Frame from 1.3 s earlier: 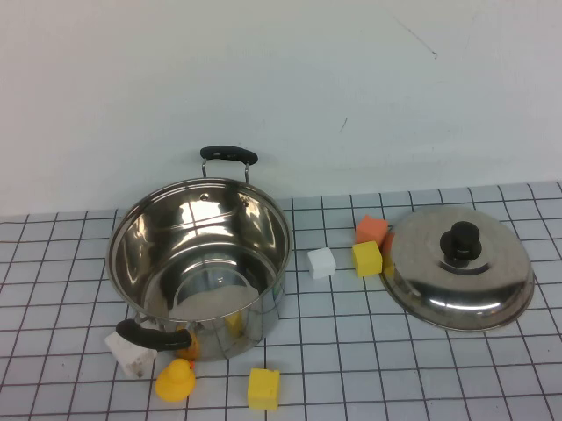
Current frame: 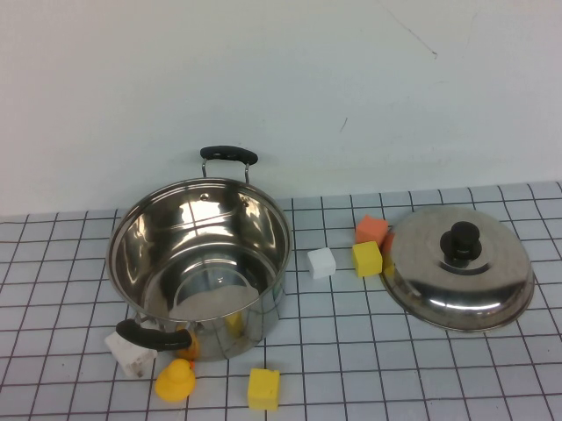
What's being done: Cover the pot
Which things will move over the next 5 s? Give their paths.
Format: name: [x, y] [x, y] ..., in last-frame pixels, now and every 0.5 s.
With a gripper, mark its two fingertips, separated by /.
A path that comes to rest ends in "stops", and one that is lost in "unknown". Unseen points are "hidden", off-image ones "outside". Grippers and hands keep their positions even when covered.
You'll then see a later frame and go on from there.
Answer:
steel pot lid with black knob: [458, 268] [458, 268] [458, 268] [458, 268] [458, 268] [459, 269] [465, 190] [332, 154] [239, 205] [197, 246] [196, 247]
black robot gripper: outside outside outside [450, 198]/[449, 242] [443, 214]/[443, 254] [444, 227]/[441, 261] [457, 136]/[449, 175] [312, 95]/[310, 137] [209, 151]/[209, 192] [162, 198]/[162, 237] [160, 201]/[161, 242]

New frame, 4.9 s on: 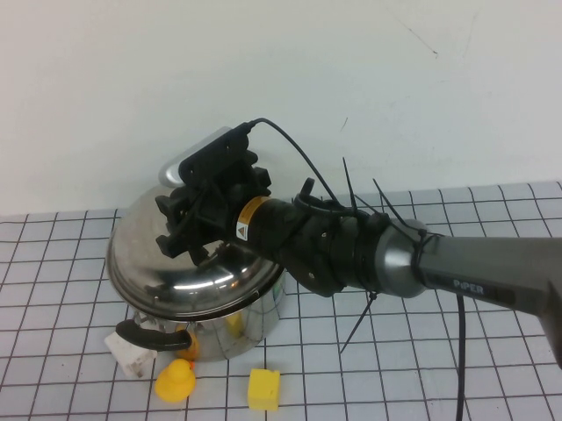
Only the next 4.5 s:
black robot gripper: [161, 202]/[162, 242] [159, 200]/[161, 241] [155, 189]/[159, 229] [153, 180]/[158, 220] [161, 192]/[163, 230] [169, 205]/[169, 241] [198, 188]/[196, 229] [268, 114]/[269, 172] outside outside

